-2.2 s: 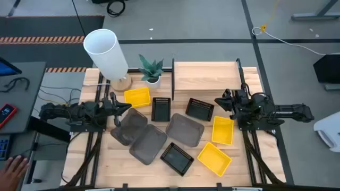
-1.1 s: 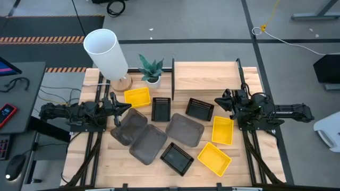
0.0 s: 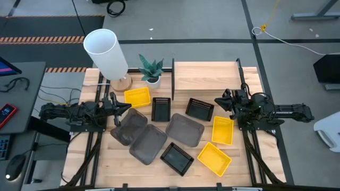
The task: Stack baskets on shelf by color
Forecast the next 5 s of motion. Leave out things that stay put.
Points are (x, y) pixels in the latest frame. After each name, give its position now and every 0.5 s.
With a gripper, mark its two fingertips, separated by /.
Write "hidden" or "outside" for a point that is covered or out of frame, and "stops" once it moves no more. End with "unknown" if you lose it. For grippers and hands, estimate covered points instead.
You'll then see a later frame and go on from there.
robot's right gripper: (214, 99)/(214, 99) (215, 99)/(214, 98) (226, 80)/(226, 80) (222, 99)/(221, 99) (212, 114)/(212, 114) (210, 127)/(210, 127) (209, 134)/(209, 133) (204, 143)/(204, 137) (212, 156)/(211, 150) (223, 172)/(221, 166) (228, 175)/(224, 170)

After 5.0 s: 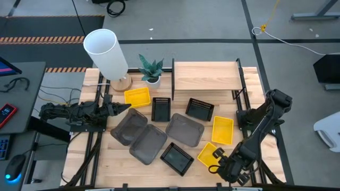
yellow basket: (214, 159) (214, 159) (213, 158) (213, 158) (211, 157) (210, 156) (210, 156) (210, 156) (208, 157) (206, 157) (204, 139)
robot's right gripper: (228, 175)/(224, 170) (225, 174)/(221, 170) (223, 172)/(220, 169) (226, 173)/(224, 169) (224, 171)/(221, 167) (222, 171)/(218, 167) (221, 168)/(218, 164) (220, 165)/(218, 163) (219, 172)/(219, 172) (218, 173)/(218, 173) (205, 152)/(205, 152)

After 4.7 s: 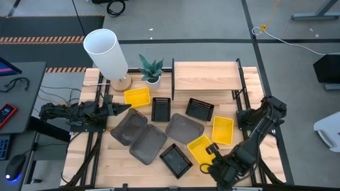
yellow basket: (204, 153) (207, 134) (220, 128) (224, 124) (224, 125) (224, 125) (223, 127) (223, 131) stops
robot's right gripper: (213, 166)/(213, 166) (209, 145)/(209, 145) (218, 143)/(218, 143) (225, 135)/(225, 135) (224, 137)/(224, 137) (223, 138)/(223, 138) (222, 139)/(222, 139) (222, 145)/(223, 142) (218, 150)/(219, 145) (213, 145)/(213, 141) (203, 138)/(203, 133)

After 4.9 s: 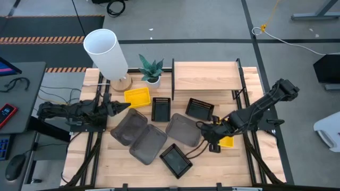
yellow basket: (138, 98) (138, 98) (138, 98) (138, 98) (138, 98) (138, 98) (138, 98) (138, 98) (137, 98) (135, 102) (138, 105)
robot's left gripper: (131, 103)/(131, 104) (137, 111)/(138, 113) (141, 109)/(142, 110) (144, 107)/(146, 109) (149, 104)/(150, 106) (146, 104)/(147, 106) (144, 102)/(145, 106) (147, 102)/(148, 106) (146, 105)/(147, 108) (144, 109)/(144, 109) (146, 112)/(146, 112)
robot's right gripper: (205, 140)/(205, 135) (193, 138)/(194, 133) (191, 134)/(192, 129) (186, 126)/(187, 120) (185, 132)/(186, 127) (186, 134)/(186, 129) (184, 129)/(184, 124) (183, 129)/(183, 124) (183, 132)/(184, 127) (182, 128)/(183, 123) (182, 126)/(183, 121)

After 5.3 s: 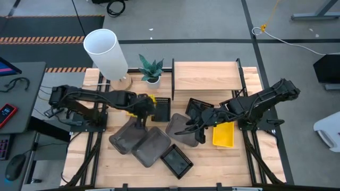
yellow basket: (142, 106) (155, 115) (157, 134) (158, 139) (158, 144) (159, 143) (160, 142) (165, 137) (178, 132) (194, 128) (205, 127)
robot's left gripper: (150, 115)/(150, 115) (155, 129)/(155, 129) (155, 145)/(154, 145) (151, 153)/(151, 153) (152, 154)/(152, 154) (153, 154)/(152, 154) (157, 150)/(154, 153) (160, 144)/(154, 153) (163, 132)/(161, 140) (168, 122)/(167, 128) (168, 115)/(169, 120)
robot's right gripper: (185, 129)/(186, 125) (185, 127)/(185, 122) (176, 132)/(175, 126) (169, 141)/(167, 136) (169, 149)/(166, 144) (168, 149)/(168, 147) (169, 147)/(169, 147) (174, 144)/(174, 143) (183, 139)/(183, 139) (198, 139)/(198, 138) (213, 135)/(213, 135)

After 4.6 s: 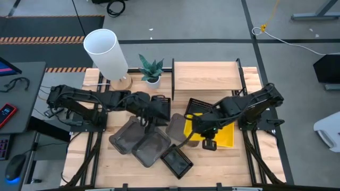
yellow basket: (223, 133) (223, 133) (223, 133) (223, 133) (222, 132) (222, 132) (222, 132) (221, 133) (223, 131) (227, 113) (229, 93)
yellow basket: (223, 133) (223, 133) (223, 133) (223, 133) (222, 133) (222, 133) (222, 133) (221, 133) (223, 132) (227, 114) (229, 94)
yellow basket: (198, 127) (207, 127) (216, 128) (226, 128) (223, 130) (222, 131) (222, 132) (221, 132) (223, 131) (227, 113) (229, 92)
robot's left gripper: (168, 119)/(168, 125) (169, 115)/(169, 119) (169, 113)/(169, 117) stops
robot's right gripper: (202, 136)/(202, 136) (215, 136)/(215, 135) (227, 141)/(227, 141) (230, 139)/(230, 139) (226, 145)/(226, 143) (225, 149)/(225, 142) (219, 149)/(220, 140) (220, 148)/(220, 143) (222, 146)/(222, 146) (229, 127)/(229, 127) (230, 107)/(230, 106)

